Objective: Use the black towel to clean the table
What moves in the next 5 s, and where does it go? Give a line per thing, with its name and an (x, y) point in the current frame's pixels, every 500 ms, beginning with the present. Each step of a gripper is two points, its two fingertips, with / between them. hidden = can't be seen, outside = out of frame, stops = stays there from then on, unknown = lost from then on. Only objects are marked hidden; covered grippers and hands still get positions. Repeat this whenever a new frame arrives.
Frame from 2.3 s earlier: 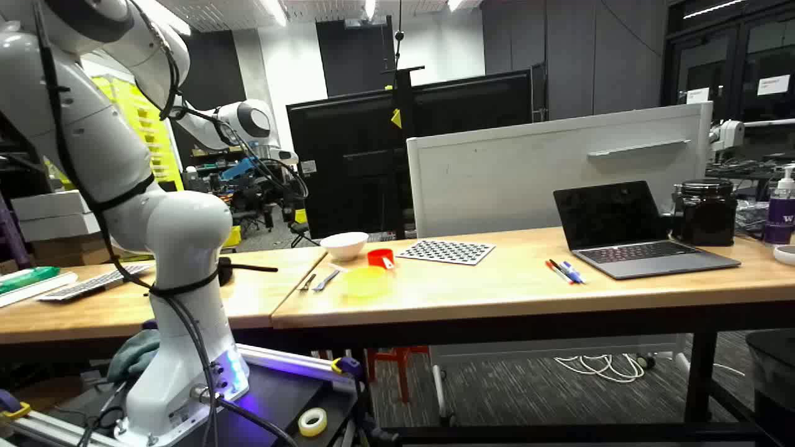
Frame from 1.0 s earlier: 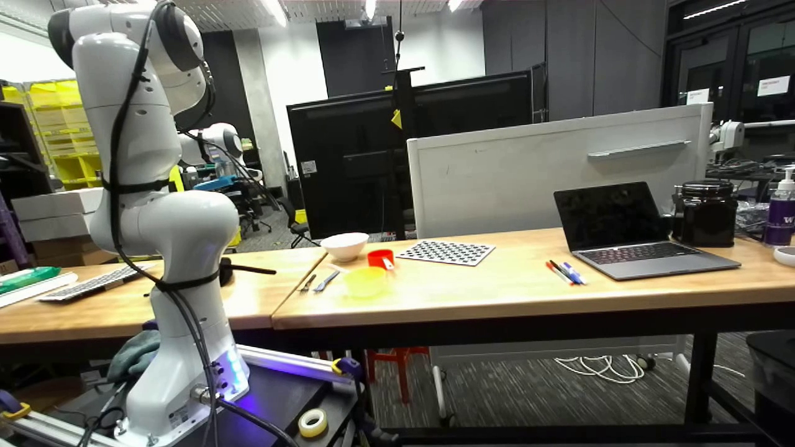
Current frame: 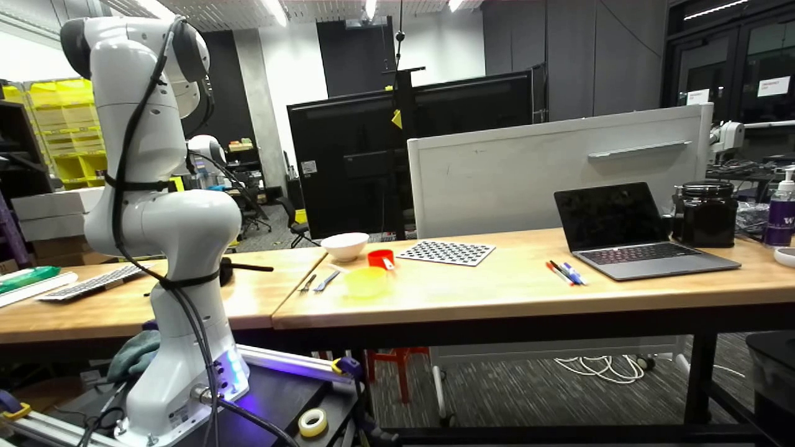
black towel: (202, 273) (202, 273) (202, 273) (202, 273) (202, 273) (202, 273) (202, 273) (202, 273) (204, 274) (217, 277) (233, 280)
gripper: (238, 241)/(214, 245) (227, 250)/(201, 254) (213, 259)/(185, 262) (210, 264)/(182, 267) (212, 273)/(184, 275) (209, 275)/(193, 276) (204, 275)/(199, 275) (205, 276)/(200, 276) (207, 276)/(202, 276) (221, 280)/(216, 280) (239, 282)/(234, 282)

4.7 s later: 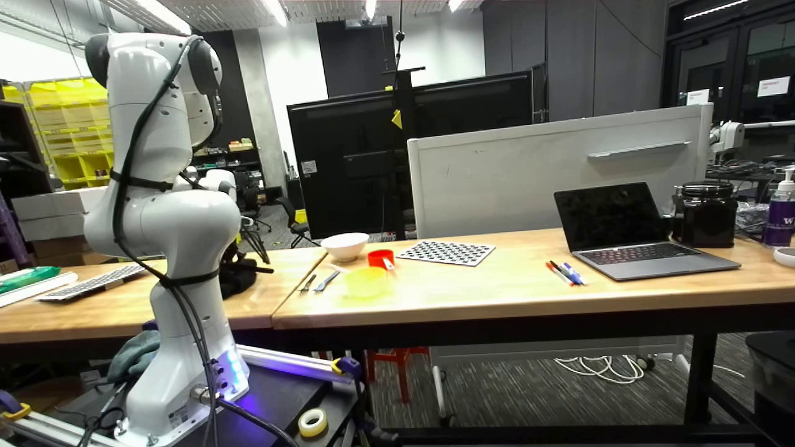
black towel: (222, 278) (238, 281) (251, 282) (258, 283) (265, 284) (272, 284) (270, 284) (263, 283) (246, 281) (231, 279) (217, 276)
gripper: (228, 281)/(223, 281) (244, 282)/(239, 282) (259, 283)/(254, 284) (271, 285)/(266, 285) (280, 285)/(275, 285) (282, 286)/(277, 286) (281, 286)/(276, 286) (273, 284)/(267, 285) (253, 282)/(248, 283) (236, 280)/(231, 281) (223, 278)/(218, 279)

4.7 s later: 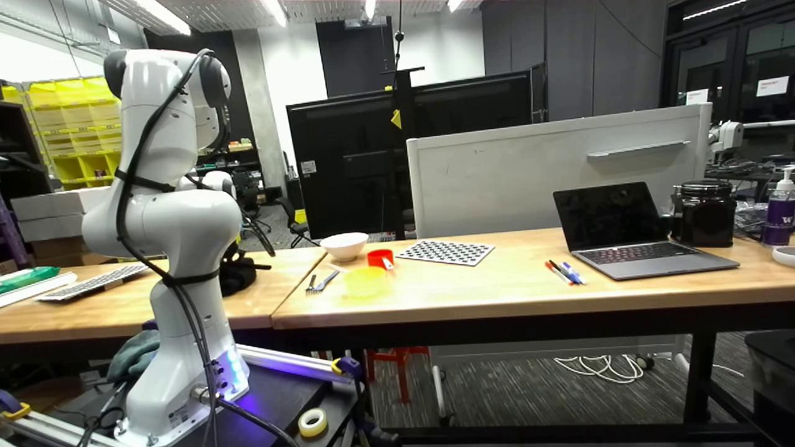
black towel: (224, 278) (211, 274) (203, 272) (201, 270) (205, 269) (219, 269) (237, 268) (256, 268) (265, 268) (257, 270) (247, 272)
gripper: (230, 279)/(225, 280) (218, 278)/(213, 278) (209, 276)/(203, 277) (206, 275)/(201, 276) (210, 274)/(205, 275) (224, 271)/(219, 272) (246, 268)/(242, 269) (267, 267)/(262, 268) (275, 268)/(270, 269) (273, 269)/(268, 270) (258, 273)/(253, 274)

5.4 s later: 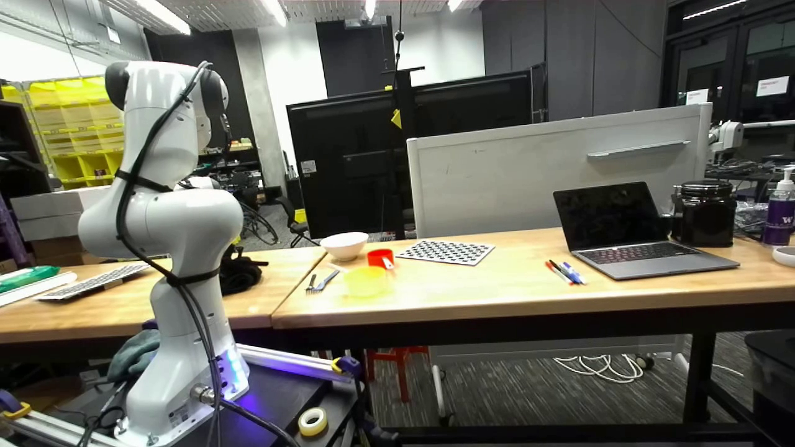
black towel: (229, 276) (205, 281) (182, 286) (172, 286) (170, 281) (178, 275) (197, 269) (217, 264) (237, 262) (246, 263) (242, 270)
gripper: (236, 277)/(231, 279) (211, 283)/(206, 285) (194, 286)/(188, 288) (185, 284)/(180, 287) (183, 280)/(177, 282) (189, 275)/(184, 276) (204, 269)/(199, 271) (230, 263)/(225, 264) (250, 261)/(246, 263) (259, 263)/(255, 264) (253, 271)/(248, 272)

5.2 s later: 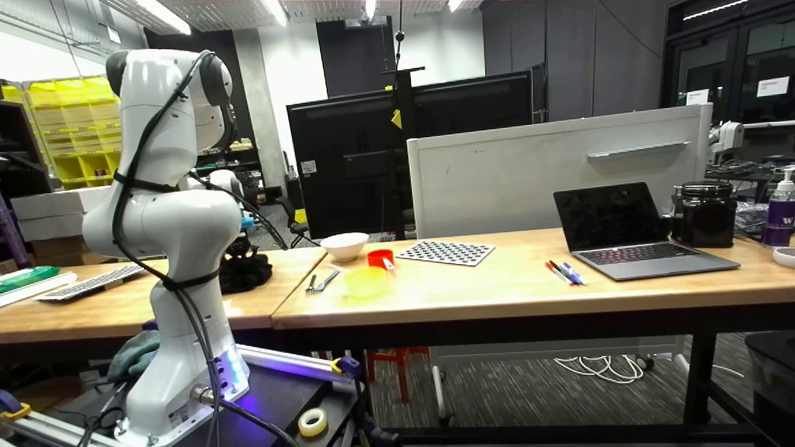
black towel: (240, 273) (225, 281) (217, 284) stops
gripper: (246, 275)/(241, 277) (228, 285)/(223, 286) (221, 288)/(215, 290) (220, 289)/(214, 290) (223, 287)/(205, 292) (228, 285)/(198, 294) (229, 284)/(198, 293) (226, 272)/(196, 281) (225, 249)/(197, 259) (222, 228)/(194, 238) (214, 218)/(186, 228)

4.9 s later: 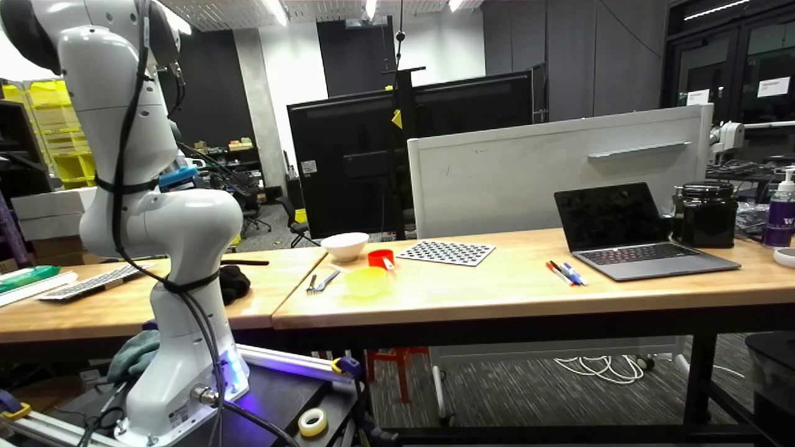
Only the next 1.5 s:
gripper: (217, 220)/(189, 230) (205, 210)/(177, 221) (206, 203)/(177, 210) (232, 192)/(206, 198)

